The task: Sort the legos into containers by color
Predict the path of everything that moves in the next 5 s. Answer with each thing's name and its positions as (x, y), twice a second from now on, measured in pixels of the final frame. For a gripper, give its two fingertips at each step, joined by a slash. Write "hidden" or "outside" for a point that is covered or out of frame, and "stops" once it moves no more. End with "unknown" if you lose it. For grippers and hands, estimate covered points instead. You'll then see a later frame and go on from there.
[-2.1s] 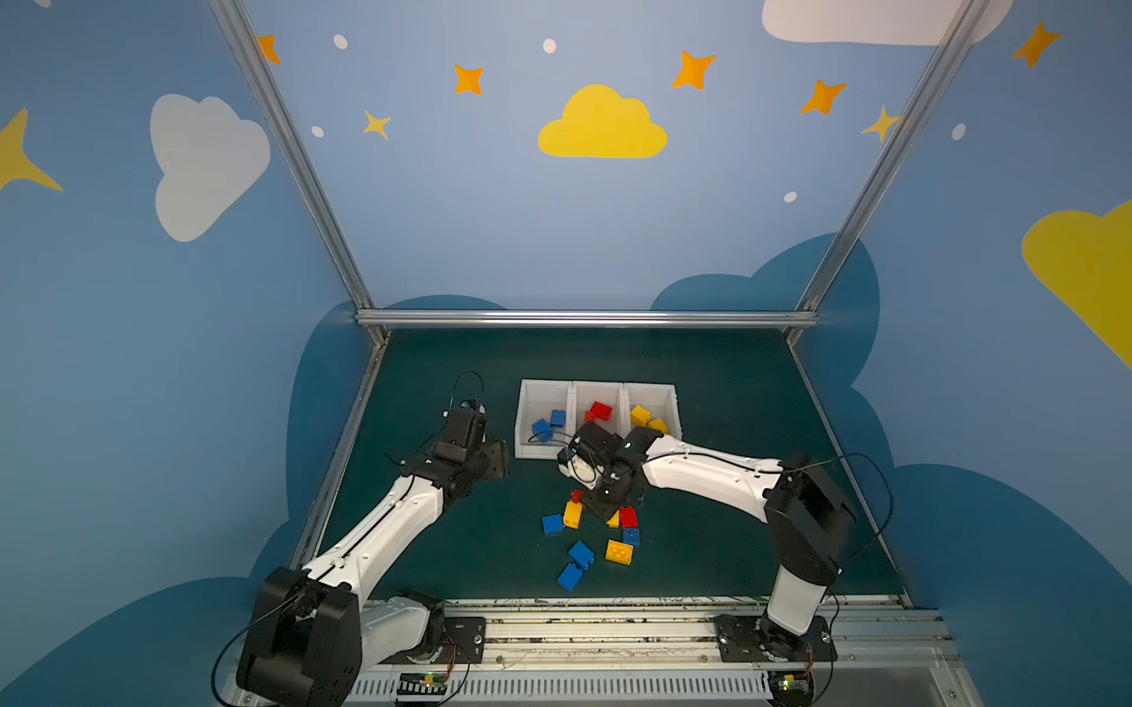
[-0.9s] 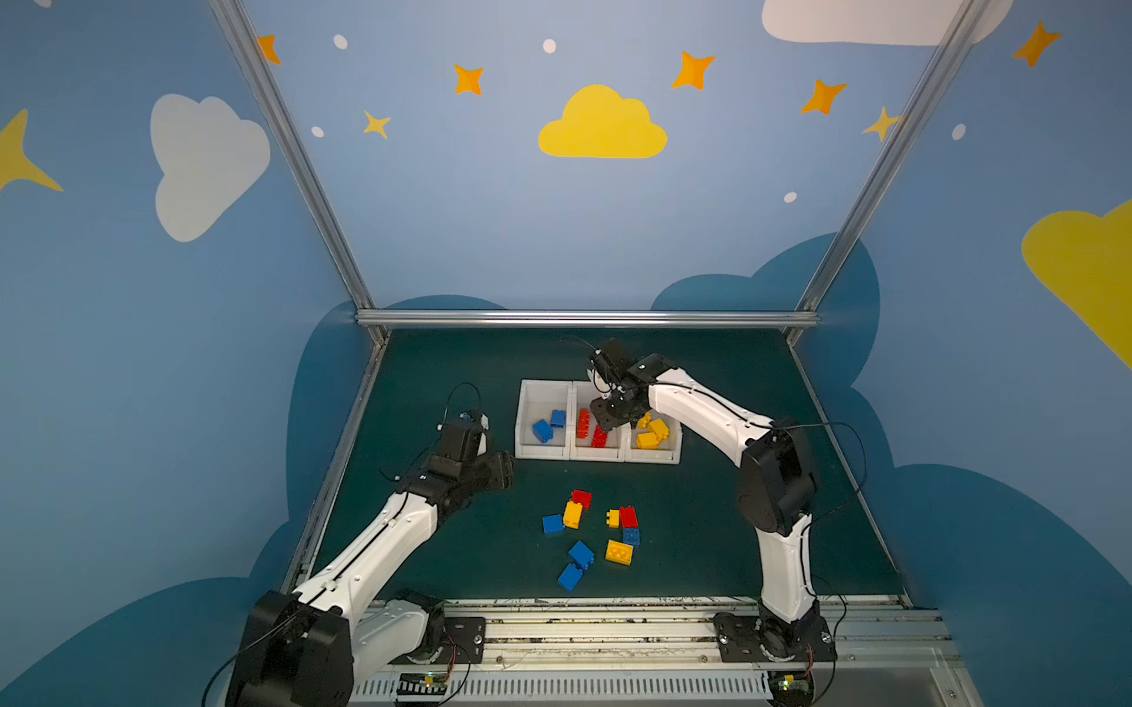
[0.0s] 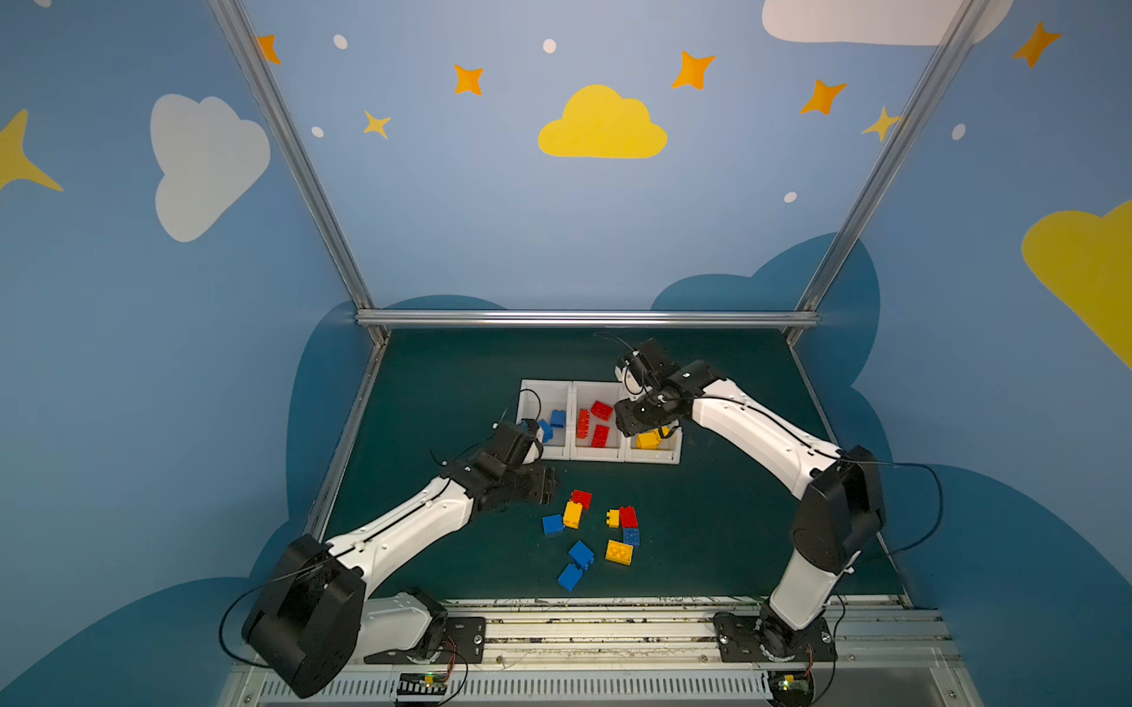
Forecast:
narrow yellow lego brick: (571, 514) (571, 514) (571, 514) hidden hidden hidden (639, 431) (637, 433) (637, 435) hidden hidden
left gripper: (529, 500)/(552, 502) (557, 516)/(582, 520) (561, 518)/(585, 521) (563, 518)/(583, 521) (586, 487)/(604, 492) (640, 426)/(656, 431) (639, 422)/(660, 429) (628, 421)/(651, 428) (600, 417)/(623, 423) (533, 433)/(556, 437) (486, 465)/(509, 467)
right gripper: (619, 426)/(639, 437) (647, 440)/(669, 447) (649, 442)/(670, 449) (649, 442)/(670, 449) (665, 443)/(686, 449) (711, 461)/(732, 468) (716, 464)/(737, 471) (718, 470)/(739, 477) (696, 477)/(717, 484) (639, 484)/(659, 492) (590, 489)/(610, 500)

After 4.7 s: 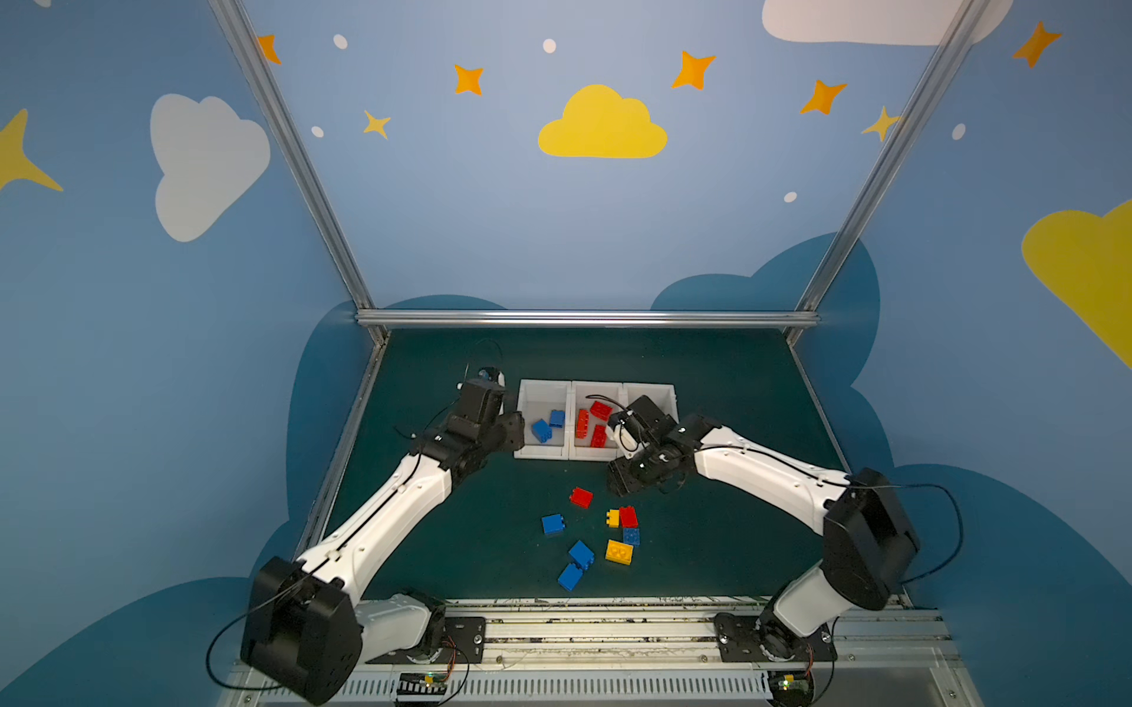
red lego brick: (580, 498) (580, 498) hidden hidden hidden (584, 431) stops
left gripper: (499, 445)/(522, 447) (477, 479)/(500, 480) (476, 483)/(499, 485) (477, 485)/(500, 487) (481, 491)/(504, 493) (484, 494)/(507, 496) (496, 502)/(519, 504) (531, 528)/(554, 533) (558, 551)/(581, 560) (570, 559)/(592, 572) (572, 555)/(591, 568)
right gripper: (610, 488)/(630, 497) (577, 489)/(597, 502) (572, 494)/(591, 506) (577, 475)/(592, 486) (585, 433)/(599, 444) (584, 422)/(601, 434) (588, 418)/(608, 431) (617, 429)/(637, 439) (639, 442)/(660, 450) (646, 448)/(668, 455) (647, 449)/(669, 456)

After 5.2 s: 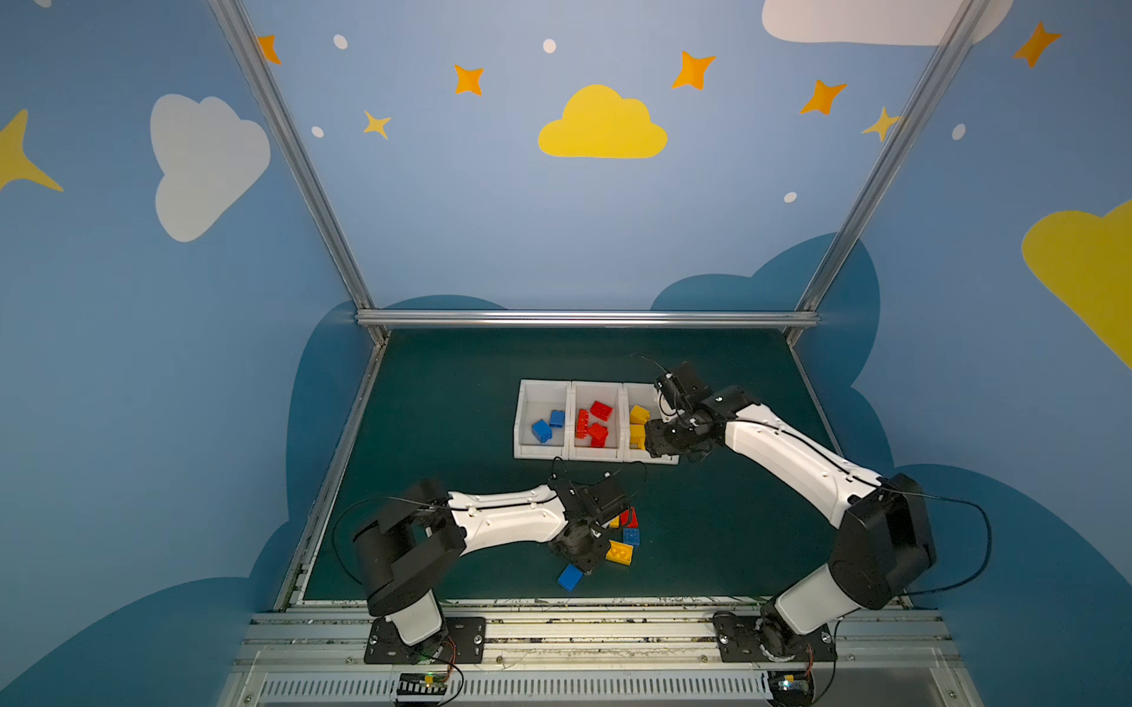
left gripper: (573, 553)/(591, 566) (575, 497)/(591, 507) (536, 417)/(554, 422) (534, 419)/(555, 424) (530, 419)/(557, 424) (525, 419)/(552, 424) (506, 442)/(530, 446) (485, 464)/(508, 466) (478, 474)/(501, 476) stops
right gripper: (647, 449)/(669, 456) (649, 449)/(670, 456) (653, 451)/(674, 458) (654, 454)/(676, 461) (655, 454)/(676, 462) (656, 458)/(677, 465) (635, 492)/(657, 501) (612, 531)/(634, 541) (600, 548)/(625, 560) stops

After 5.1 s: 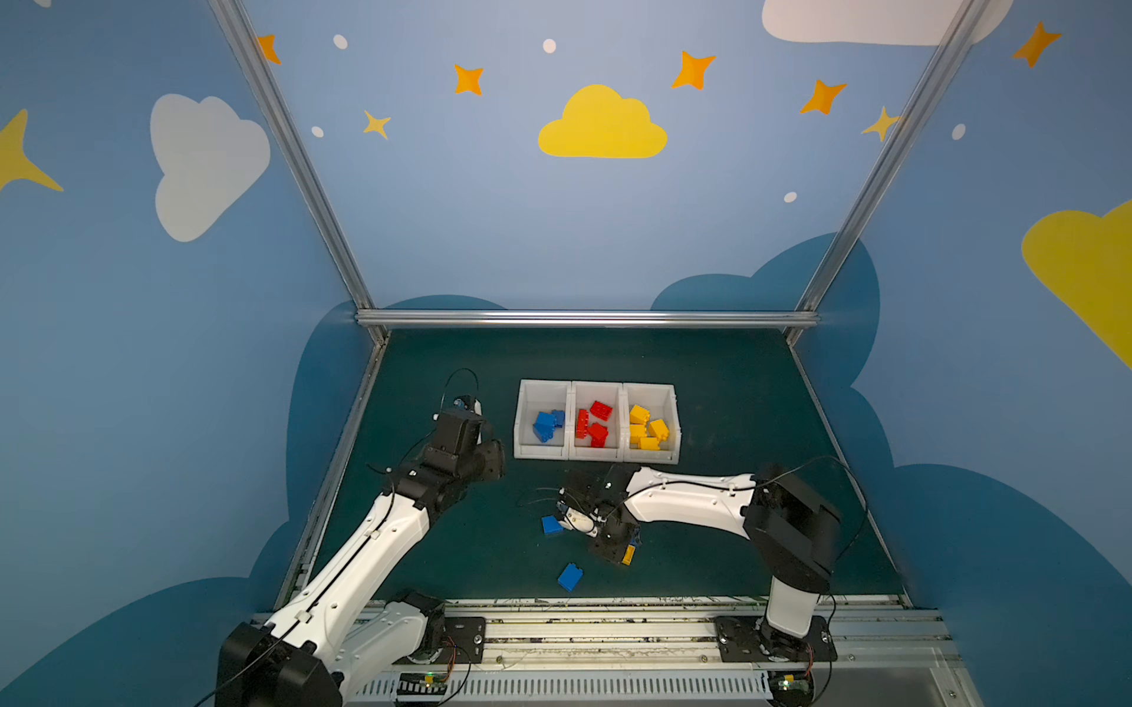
wide yellow lego brick: (621, 551) (613, 522) (651, 421) (658, 412) stops
left gripper: (478, 475)/(501, 477) (476, 478)/(499, 479) (476, 484)/(499, 486) (481, 488)/(504, 490) (485, 490)/(508, 493) (499, 500)/(522, 504) (527, 521)/(551, 525) (541, 527)/(567, 530) (544, 525)/(571, 530) (548, 525)/(567, 530) (547, 461)/(565, 467)
right gripper: (603, 550)/(621, 560) (594, 520)/(611, 530) (635, 415)/(651, 424) (640, 401)/(663, 410) (642, 392)/(665, 401) (651, 410)/(672, 419) (665, 442)/(686, 450) (670, 453)/(691, 460) stops

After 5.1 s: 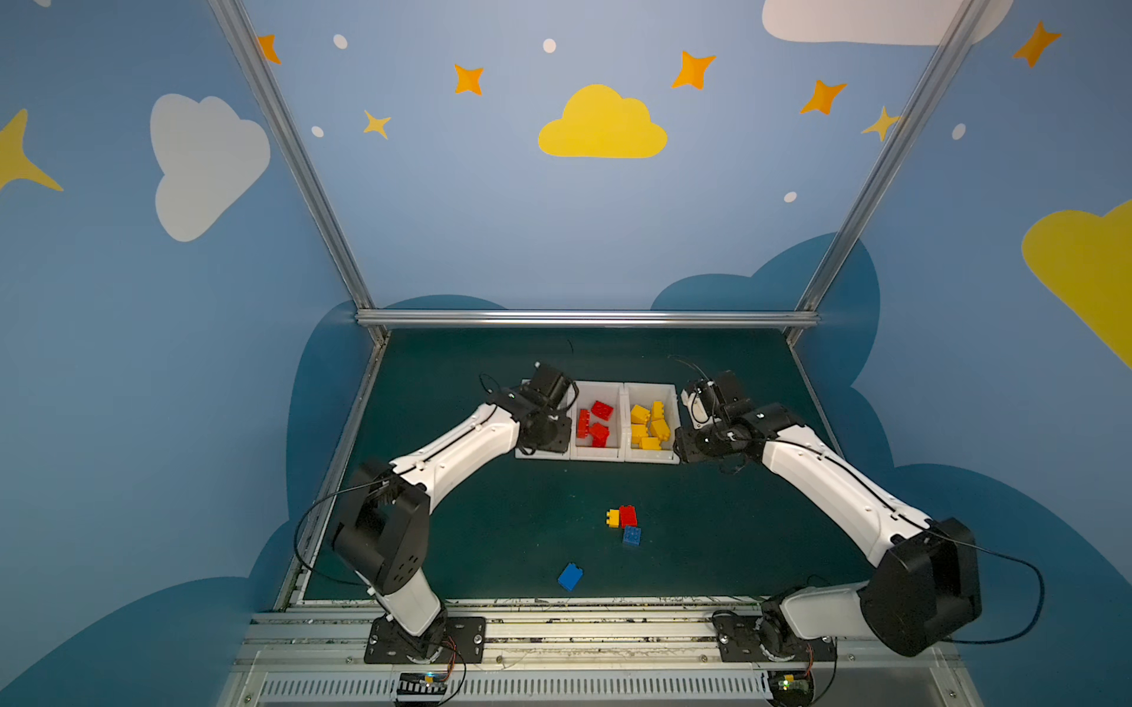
left gripper: (547, 445)/(564, 451) (534, 407)/(554, 408) (532, 405)/(557, 407) (524, 403)/(547, 405) (508, 414)/(531, 415) (493, 431)/(516, 433) (486, 444)/(509, 445) (485, 444)/(508, 445) (484, 450)/(507, 452) (481, 468)/(504, 470) (479, 481)/(502, 483)
right gripper: (676, 456)/(697, 463) (679, 458)/(700, 465) (679, 460)/(700, 467) (677, 460)/(699, 467) (654, 487)/(675, 495) (628, 514)/(649, 521) (619, 530)/(642, 534) (622, 534)/(641, 538) (620, 520)/(636, 524) (582, 455)/(597, 461) (553, 410)/(567, 417)

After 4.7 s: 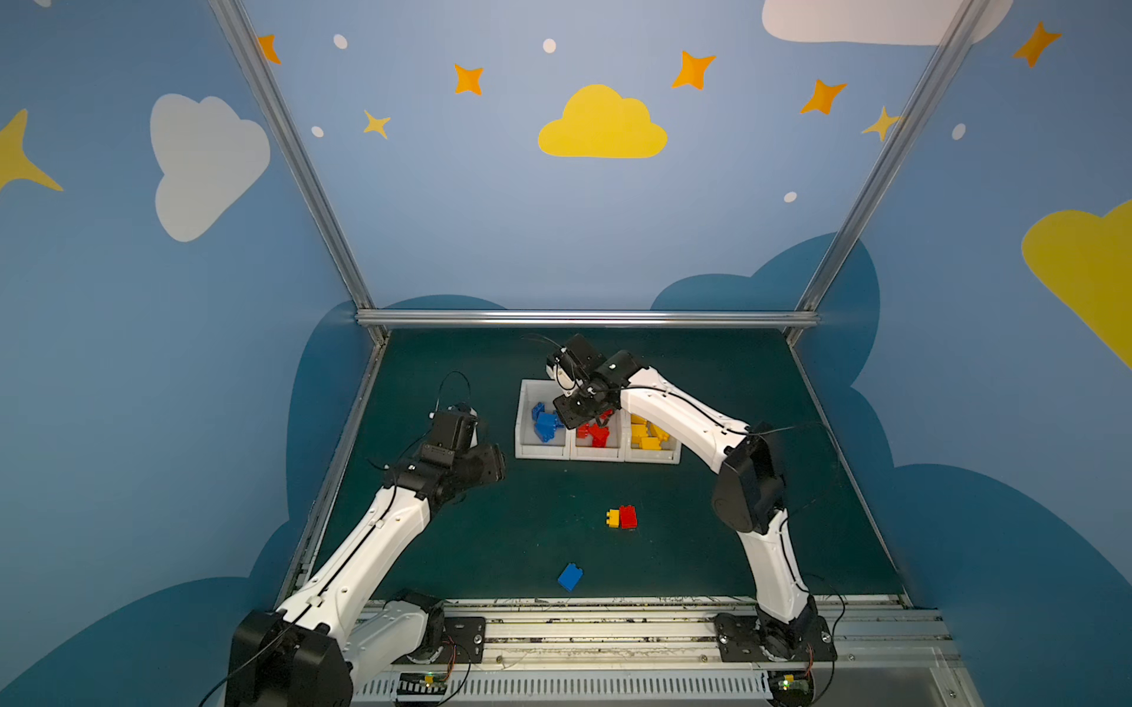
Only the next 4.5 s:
left gripper: (479, 477)/(502, 479) (479, 484)/(502, 486) (479, 488)/(502, 490) (479, 490)/(502, 491) (488, 500)/(511, 502) (517, 529)/(540, 533) (539, 553)/(562, 561) (553, 568)/(577, 579) (558, 573)/(580, 585) (554, 542)/(572, 551)
right gripper: (559, 419)/(573, 426) (548, 405)/(562, 412) (543, 396)/(562, 407) (547, 403)/(566, 414) (573, 399)/(593, 409) (611, 426)/(630, 437) (639, 470)/(660, 478) (649, 485)/(670, 492) stops

